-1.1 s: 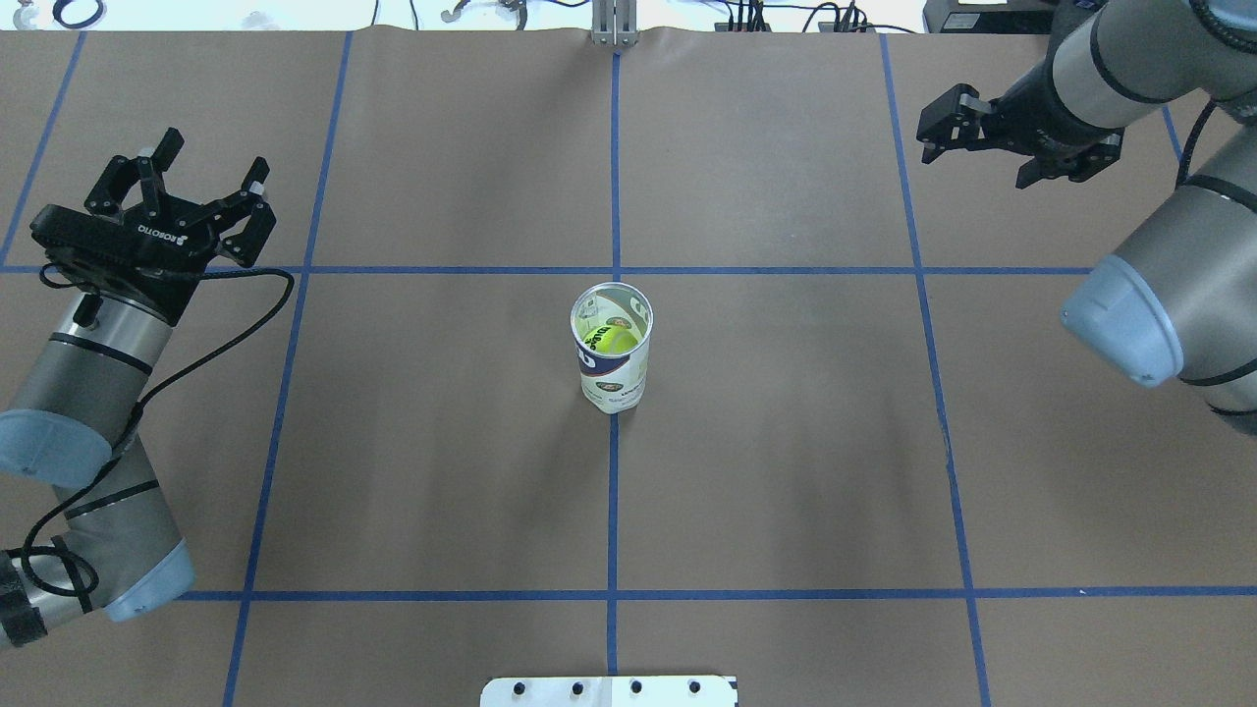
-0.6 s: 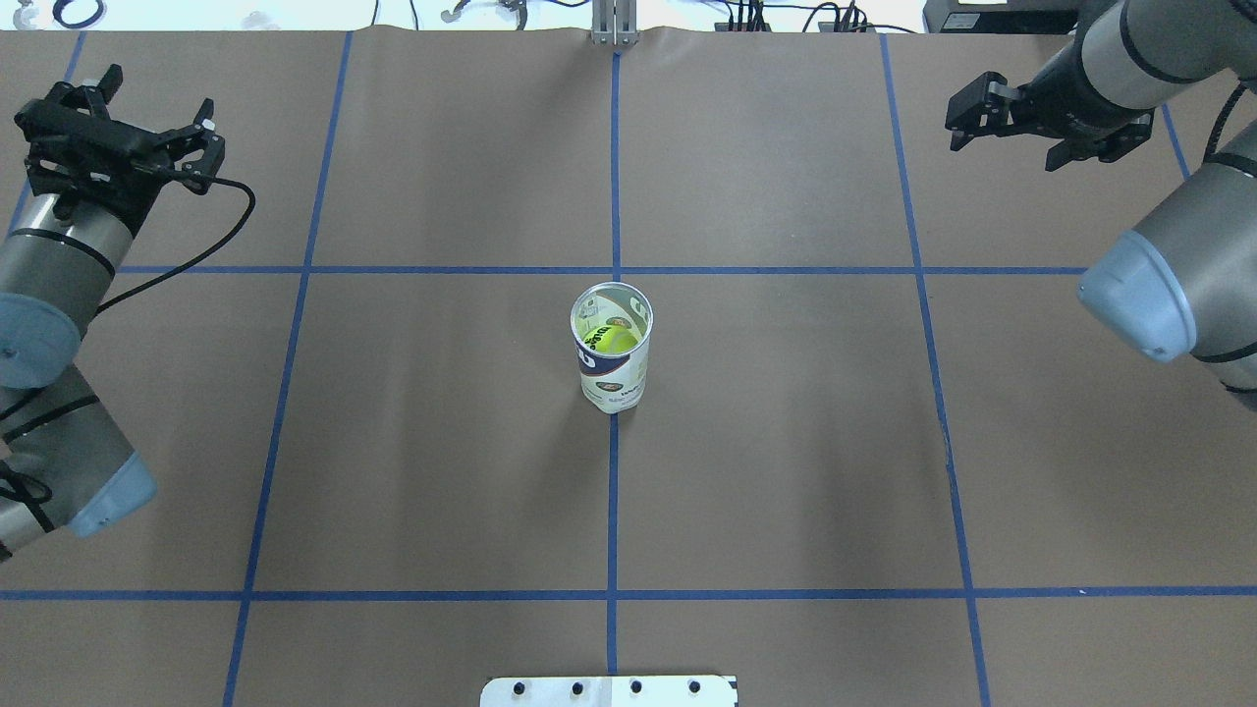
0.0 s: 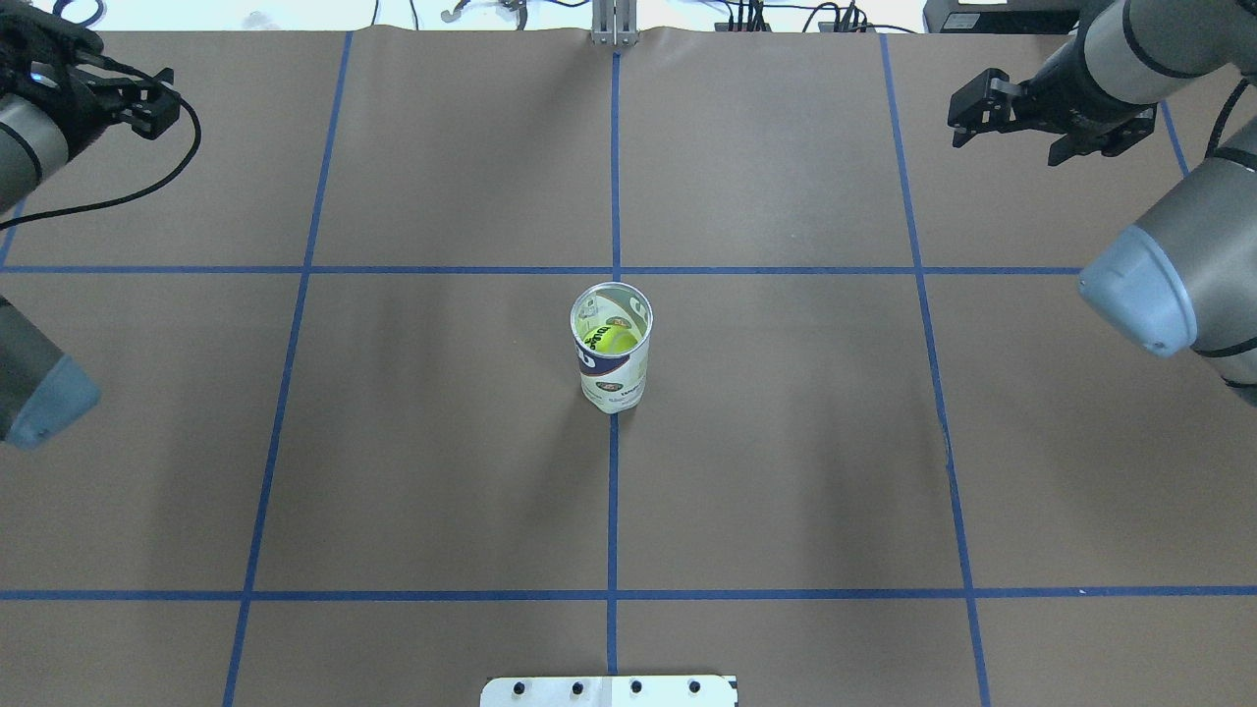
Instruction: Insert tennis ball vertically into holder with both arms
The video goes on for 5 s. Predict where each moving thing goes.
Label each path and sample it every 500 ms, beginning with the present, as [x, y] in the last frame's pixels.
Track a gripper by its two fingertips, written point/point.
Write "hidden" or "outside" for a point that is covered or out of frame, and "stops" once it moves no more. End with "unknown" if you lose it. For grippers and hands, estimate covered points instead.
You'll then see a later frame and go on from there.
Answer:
robot's left gripper: [68, 45]/[151, 76] outside/[61, 101] outside outside outside outside outside outside stops
robot's right gripper: [962, 139]/[1050, 154] [999, 130]/[1087, 140] [1072, 140]/[1159, 144] [1191, 162]/outside outside outside outside outside outside outside outside

